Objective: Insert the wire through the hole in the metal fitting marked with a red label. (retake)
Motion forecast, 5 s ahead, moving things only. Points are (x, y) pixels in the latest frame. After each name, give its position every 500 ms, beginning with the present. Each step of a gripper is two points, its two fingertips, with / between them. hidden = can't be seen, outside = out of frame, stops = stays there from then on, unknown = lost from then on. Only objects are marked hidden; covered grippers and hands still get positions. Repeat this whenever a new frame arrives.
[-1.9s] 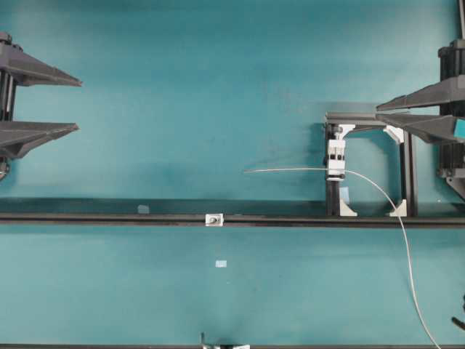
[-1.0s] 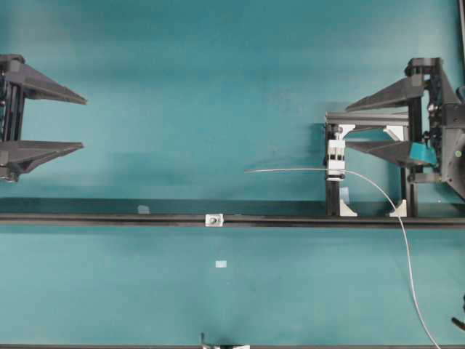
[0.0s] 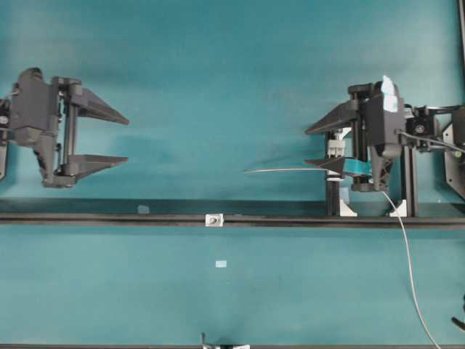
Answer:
thin white wire: (392, 205) (392, 205) (392, 205) (392, 205) (392, 205) (392, 205) (392, 204) (386, 200) (378, 195) (358, 191) (364, 190)
robot's left gripper: (127, 127)/(126, 161) (142, 130)/(141, 163) (152, 132)/(152, 165) (158, 133)/(158, 165) (158, 133)/(158, 165) (158, 132)/(158, 164) (158, 131)/(158, 163) (158, 131)/(158, 163) (158, 130)/(158, 163) (159, 128)/(160, 161) (164, 132)/(163, 165)
robot's right gripper: (313, 164)/(313, 130) (299, 169)/(300, 136) (291, 176)/(291, 144) (281, 178)/(281, 146) (276, 177)/(277, 146) (275, 177)/(276, 146) (274, 174)/(275, 147) (274, 161)/(274, 161) (272, 157)/(272, 156) (276, 143)/(276, 143) (285, 143)/(285, 142)

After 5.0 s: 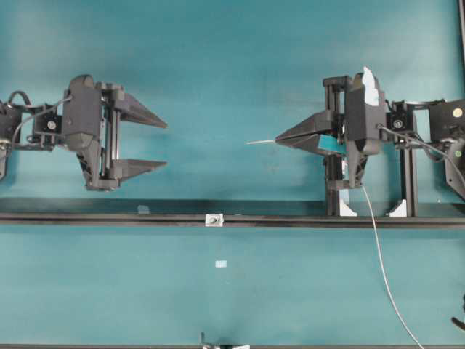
thin white wire: (364, 190) (367, 206) (371, 222) (372, 235) (368, 239) (364, 243) (362, 244) (361, 244) (359, 245) (356, 245) (350, 244)
robot's left gripper: (163, 131)/(163, 164) (174, 155)/(171, 188) (182, 185)/(176, 218) (192, 206)/(184, 239) (197, 207)/(189, 239) stops
robot's right gripper: (285, 142)/(285, 142) (294, 162)/(294, 162) (290, 191)/(290, 190) (282, 221)/(282, 220) (279, 226)/(279, 226) (276, 222)/(276, 221) (274, 224)/(274, 224) (273, 224)/(273, 224) (272, 225)/(272, 224) (269, 226)/(269, 225) (265, 223)/(265, 223)

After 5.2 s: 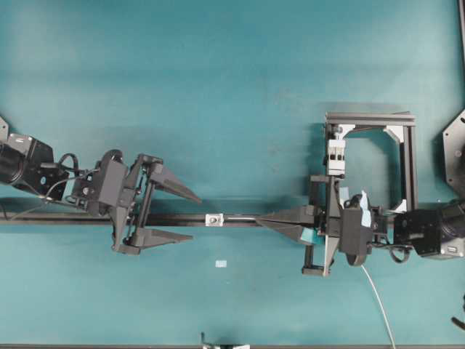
thin white wire: (347, 244) (343, 245) (339, 246) (332, 249) (324, 251) (316, 253) (311, 254) (310, 254) (310, 253) (311, 253) (307, 256)
robot's left gripper: (198, 204)/(190, 236) (198, 204)/(190, 236) (198, 204)/(190, 236) (199, 204)/(191, 236) (200, 202)/(193, 234) (202, 201)/(195, 233) (204, 200)/(197, 231) (201, 216)/(201, 216) stops
robot's right gripper: (263, 223)/(264, 223) (260, 224)/(260, 223) (257, 224)/(258, 223) (250, 224)/(250, 224) (242, 224)/(242, 223) (235, 222)/(235, 222) (230, 222)/(230, 222) (230, 222)/(230, 222) (230, 223)/(230, 222) (230, 228)/(231, 220) (236, 244)/(238, 202)

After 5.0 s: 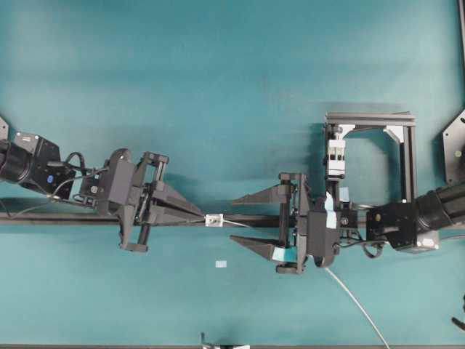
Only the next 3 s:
thin white wire: (307, 256) (292, 252) (282, 249) (273, 246) (277, 243) (267, 244) (267, 244)
robot's left gripper: (200, 217)/(200, 217) (169, 216)/(169, 216) (144, 209)/(144, 209) (129, 205)/(129, 205) (134, 208)/(134, 208) (138, 192)/(129, 226) (140, 186)/(131, 225)

